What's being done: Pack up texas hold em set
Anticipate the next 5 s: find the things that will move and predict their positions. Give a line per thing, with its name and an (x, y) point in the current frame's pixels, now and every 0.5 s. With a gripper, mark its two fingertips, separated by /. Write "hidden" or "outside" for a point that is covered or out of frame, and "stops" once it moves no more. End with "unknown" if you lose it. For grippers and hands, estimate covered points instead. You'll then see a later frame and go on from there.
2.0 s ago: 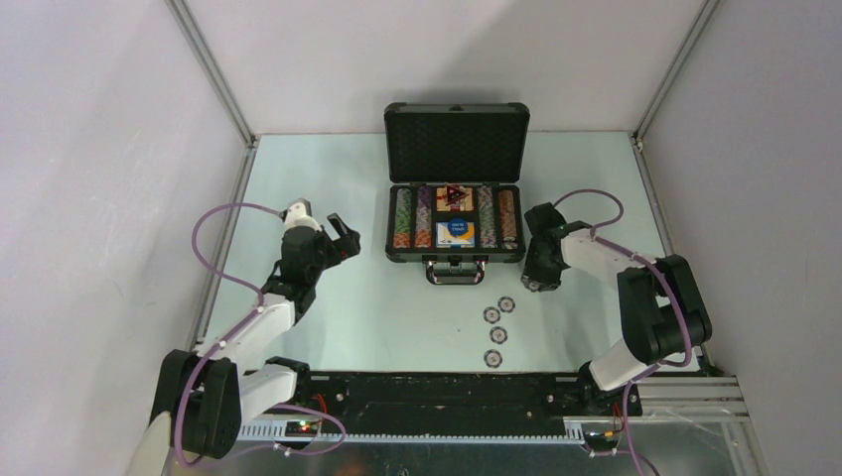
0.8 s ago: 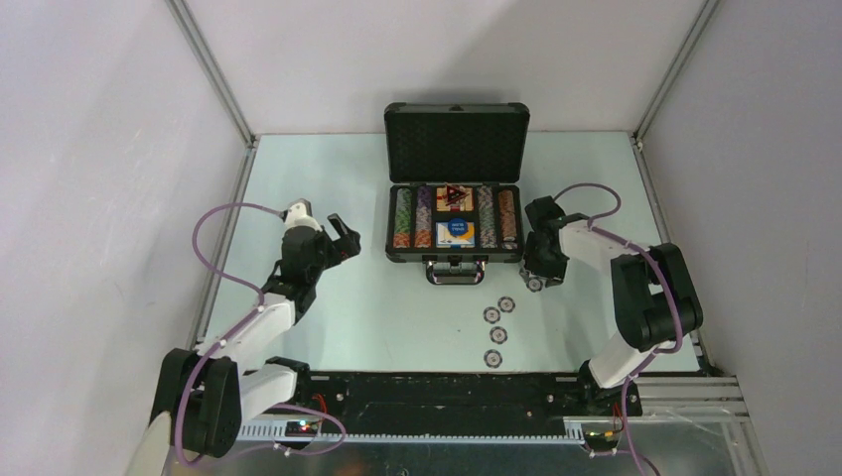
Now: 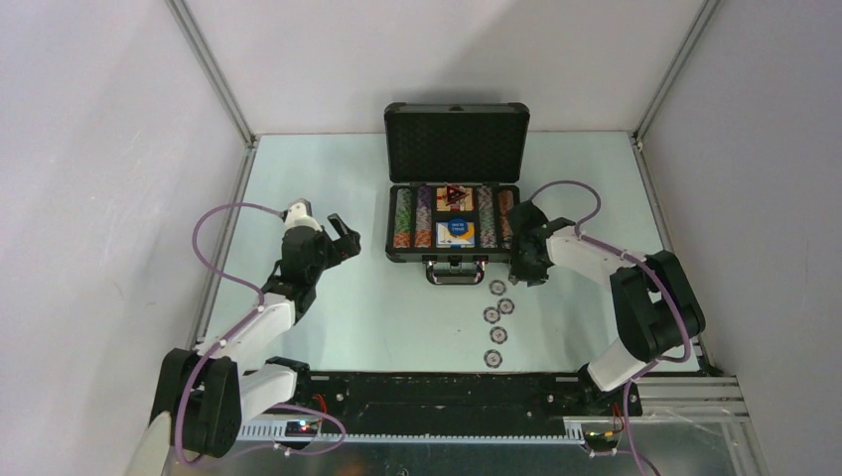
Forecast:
grey and white poker chip: (491, 314) (491, 314) (491, 314) (490, 315) (489, 316) (489, 316) (489, 316) (481, 319) (464, 326) stops
robot's right gripper: (516, 282)/(528, 283) (500, 289)/(522, 290) (498, 297)/(518, 298) (496, 300)/(514, 301) (496, 302)/(513, 303) (497, 305)/(514, 305) (500, 307)/(513, 307) (503, 307)/(516, 307) (491, 314)/(508, 313) (491, 301)/(514, 301) (493, 298)/(506, 298)

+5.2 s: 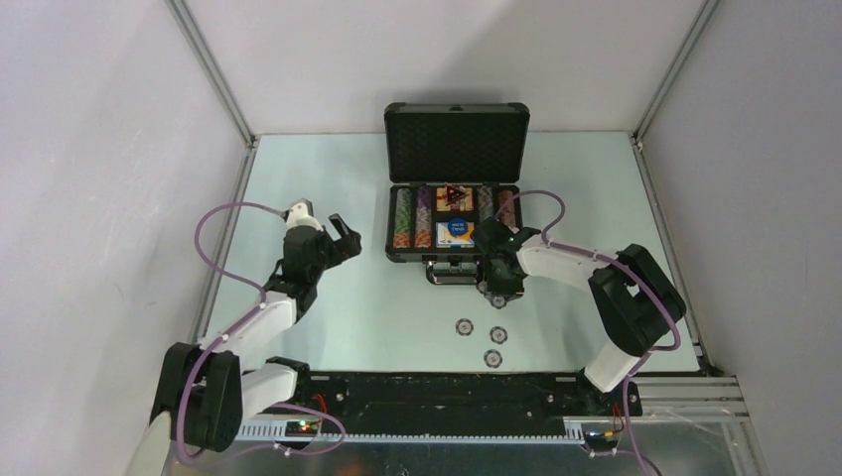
grey and white poker chip: (499, 301) (497, 309) (499, 323) hidden hidden hidden hidden hidden hidden hidden hidden
grey and white poker chip: (492, 358) (492, 358) (492, 358) (492, 358) (492, 358) (492, 358) (492, 358) (492, 358) (486, 356) (466, 353) (461, 352)
robot's right gripper: (492, 298)/(506, 298) (489, 303)/(502, 302) (492, 329)/(506, 327) (493, 334)/(508, 332) (489, 332)/(511, 330) (485, 347)/(509, 345) (483, 357)/(502, 355) (484, 360)/(502, 358) (486, 360)/(501, 358) (485, 352)/(498, 351) (478, 337)/(499, 336)

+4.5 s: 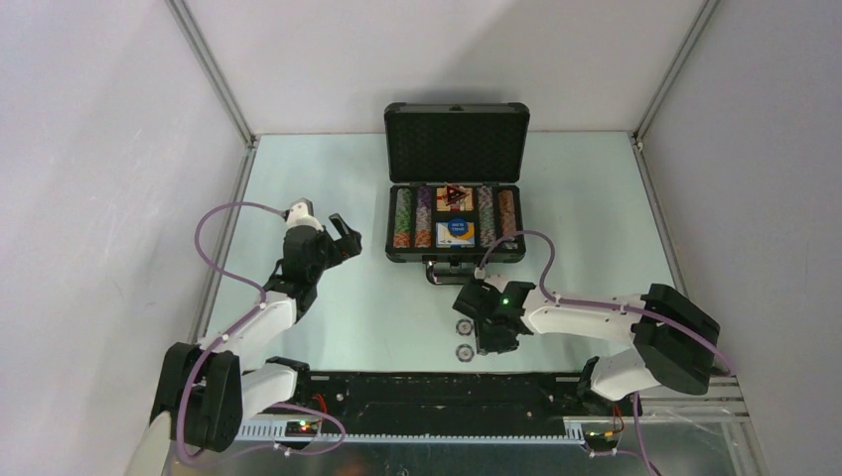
robot's right gripper: (484, 351)/(497, 349) (477, 337)/(498, 335) (455, 321)/(476, 319) (453, 323)/(472, 320) (456, 326)/(475, 323) (459, 328)/(474, 325) (459, 326)/(474, 323) (467, 309)/(484, 307) (461, 316)/(484, 313) (451, 319)/(474, 315) (449, 319)/(471, 315)

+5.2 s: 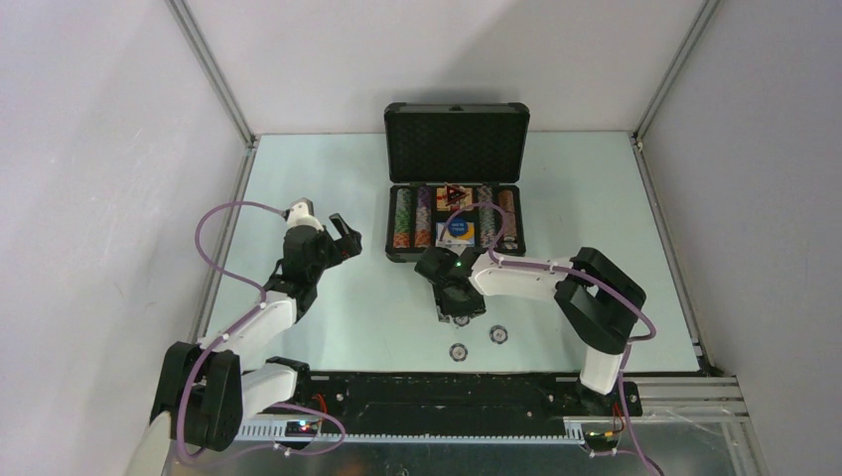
grey and white poker chip: (460, 317) (460, 317) (460, 317) (461, 318) (488, 318) (501, 317) stops
robot's right gripper: (449, 319)/(470, 315) (449, 319)/(469, 315) (449, 319)/(469, 315) (451, 319)/(465, 317) (470, 319)/(484, 316) (495, 312)/(517, 312) (492, 311)/(514, 312) (494, 311)/(512, 311) (494, 311)/(509, 311) (497, 311)/(512, 312) (496, 309)/(516, 310)

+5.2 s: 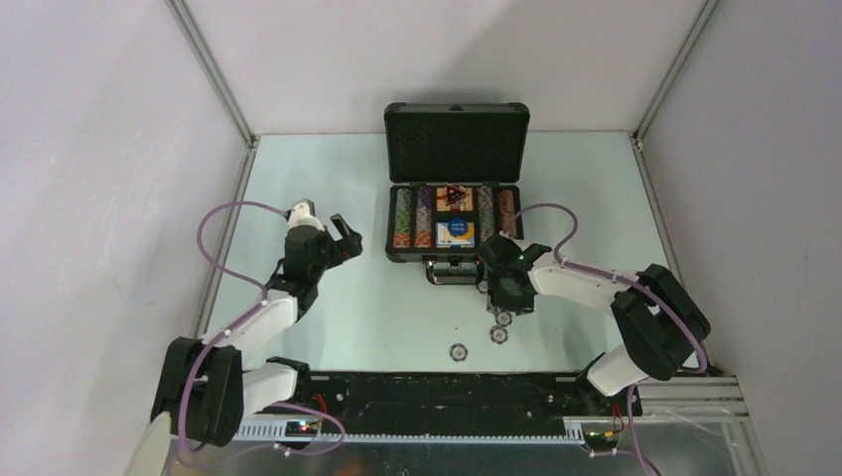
robot's right gripper: (496, 311)/(516, 312) (498, 313)/(512, 313) (502, 308)/(516, 309) (498, 313)/(519, 314) (501, 316)/(515, 317) (506, 313)/(517, 314) (499, 315)/(520, 316) (497, 317)/(515, 318) (500, 317)/(514, 317) (506, 308)/(519, 309) (481, 293)/(504, 292)

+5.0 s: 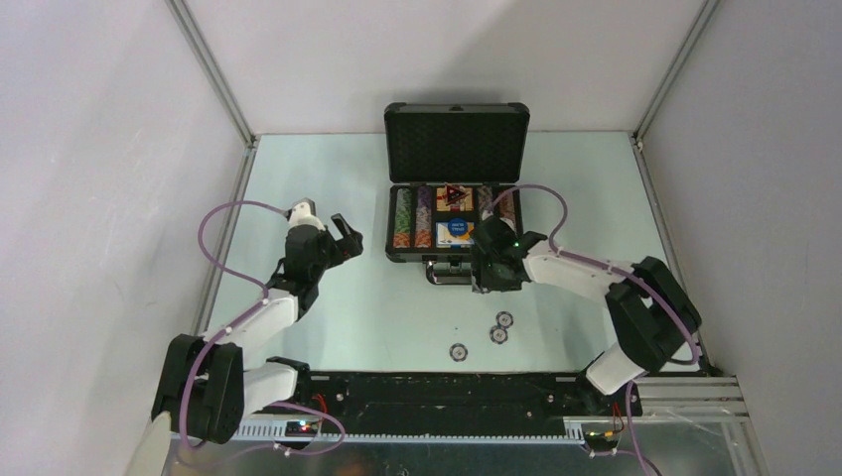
robot's right gripper: (478, 289)/(500, 289) (473, 286)/(492, 285) (478, 287)/(491, 286) (479, 289)/(490, 287) (477, 284)/(499, 283) (475, 286)/(491, 284) (475, 286)/(492, 283) (475, 286)/(492, 282) (476, 286)/(490, 282) (472, 288)/(486, 284) (471, 313)/(484, 308)

